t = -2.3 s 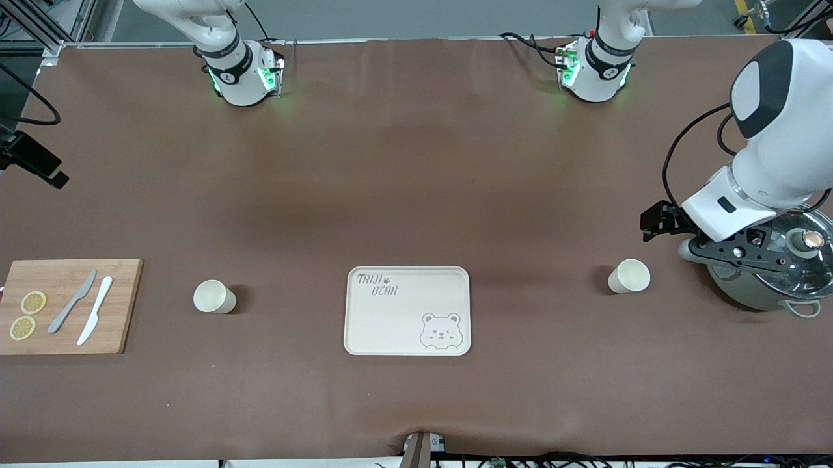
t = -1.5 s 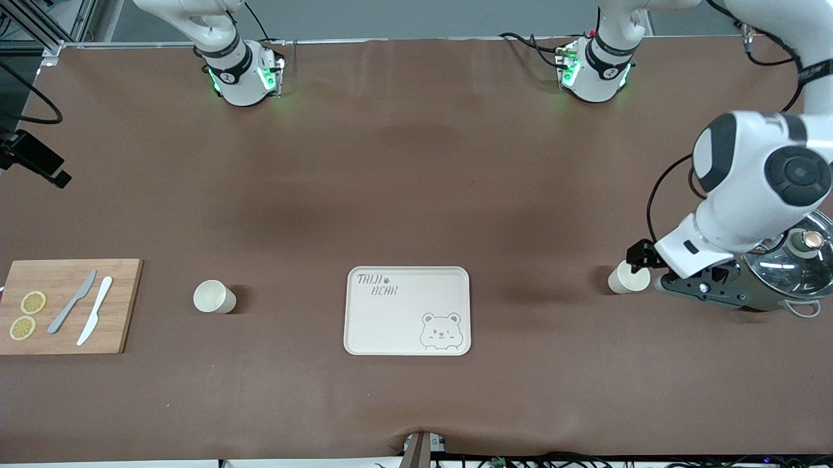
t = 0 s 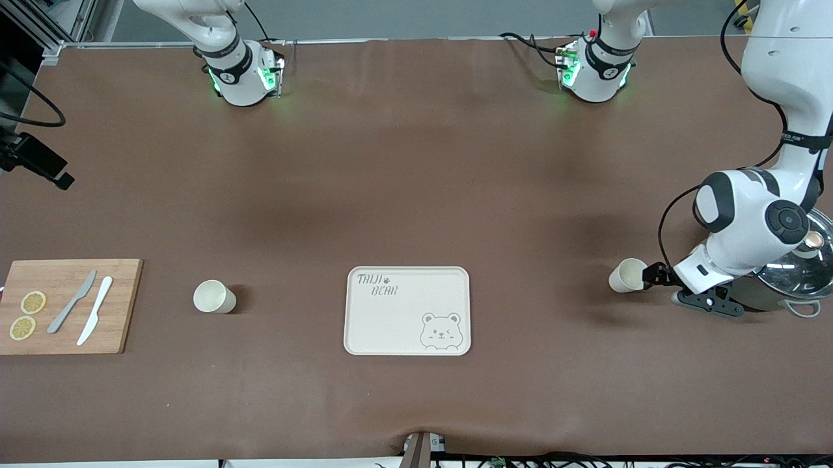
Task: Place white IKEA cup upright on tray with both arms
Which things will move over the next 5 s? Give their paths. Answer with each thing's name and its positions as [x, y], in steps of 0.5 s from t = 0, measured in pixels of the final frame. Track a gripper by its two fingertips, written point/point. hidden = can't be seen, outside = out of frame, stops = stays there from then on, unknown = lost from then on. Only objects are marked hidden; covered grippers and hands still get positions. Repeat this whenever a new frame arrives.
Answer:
white cup: [629, 277] [628, 277] [628, 277] [621, 281] [608, 291] [537, 290] [482, 289] [456, 292] [447, 300] stops
robot's left gripper: [646, 287]/[683, 296] [638, 283]/[675, 293] [630, 281]/[666, 291] [636, 284]/[648, 288] [625, 297]/[626, 298] [549, 292]/[550, 292] [491, 288]/[493, 288] [463, 296]/[465, 296] [456, 304]/[457, 304] [454, 305]/[457, 305] [442, 307]/[472, 301]
robot's right gripper: [18, 168]/[69, 185] [21, 170]/[71, 187] [21, 170]/[71, 187] [21, 171]/[71, 188] [25, 177]/[75, 193] [23, 183]/[72, 200] [56, 214]/[101, 229] [100, 260]/[137, 277] [126, 296]/[162, 310] [127, 299]/[166, 308] [146, 305]/[183, 311]

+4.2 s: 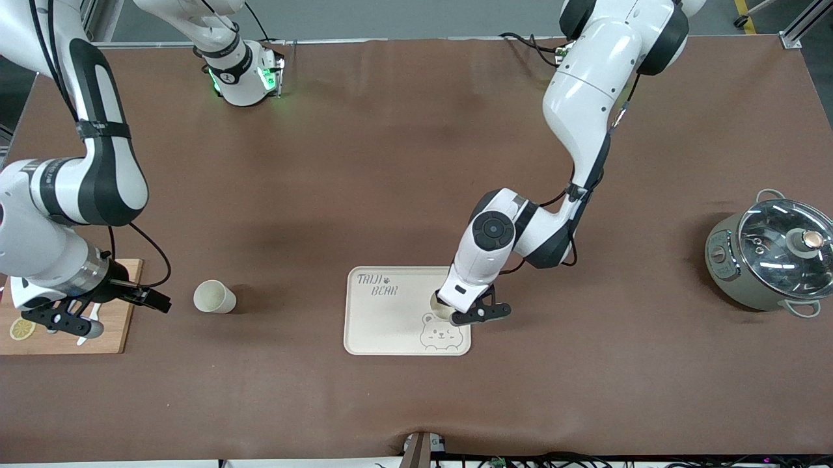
robot's left gripper: [455, 305]/[457, 304] [449, 307]/[462, 304] [458, 305]/[495, 296] [576, 325]/[619, 324] [638, 296]/[686, 296] [703, 215]/[761, 220] [686, 219]/[741, 224] [681, 218]/[736, 224] [690, 234]/[746, 240] stops
robot's right gripper: [128, 297]/[166, 308] [131, 302]/[169, 310] [152, 302]/[189, 307] [163, 296]/[199, 300] [168, 295]/[203, 298] [175, 297]/[210, 299] [179, 300]/[214, 303] [181, 301]/[215, 303] [191, 303]/[210, 304] [200, 305]/[201, 305] [196, 305]/[197, 305]

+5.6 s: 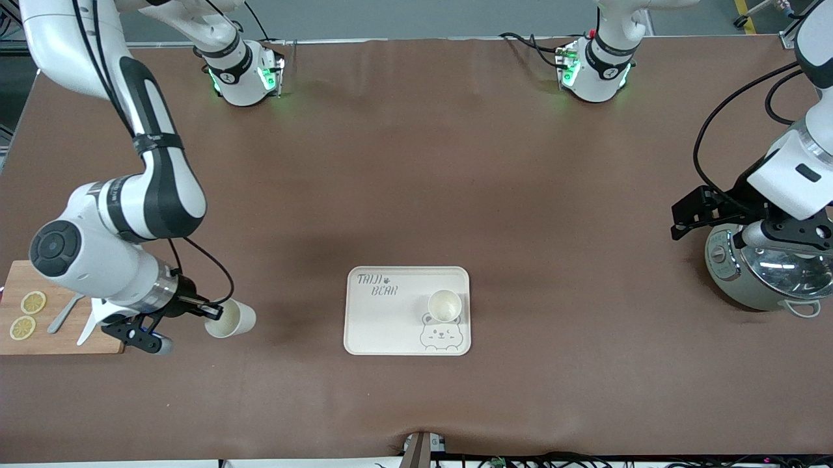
white cup: [230, 319] [295, 318] [335, 311] [362, 311] [371, 312] [379, 311] stops
robot's left gripper: [675, 236]/[732, 243] [675, 236]/[731, 244] [674, 242]/[732, 250] [668, 243]/[726, 251] [663, 247]/[720, 255] [652, 247]/[707, 255] [650, 232]/[703, 243] [650, 229]/[702, 240] [648, 218]/[702, 230] [643, 209]/[695, 220] [650, 199]/[702, 211]
robot's right gripper: [218, 314]/[219, 315] [284, 312]/[285, 312] [324, 304]/[326, 304] [352, 307]/[353, 307] [362, 307]/[363, 307] [370, 305]/[371, 306] [370, 308]/[371, 308] [369, 309]/[371, 309] [352, 306]/[375, 319] [303, 267]/[341, 289] [194, 199]/[244, 216]

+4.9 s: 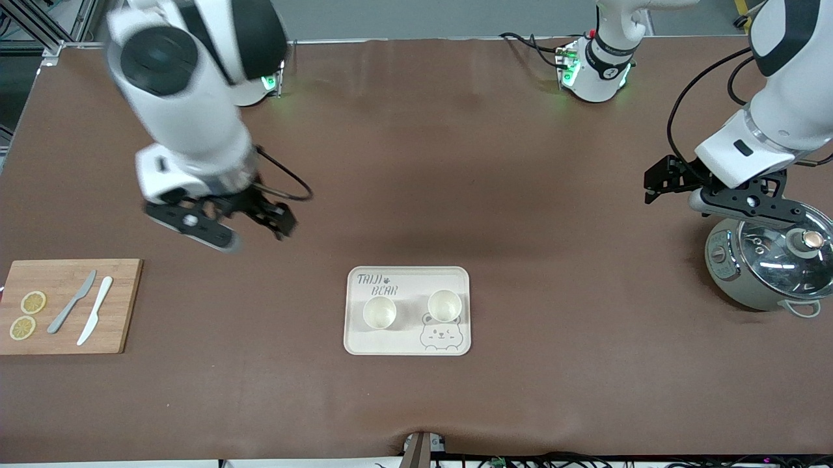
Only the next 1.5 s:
robot's right gripper: [232, 213]/[278, 233] [39, 161]/[94, 172] [19, 160]/[74, 172] unknown

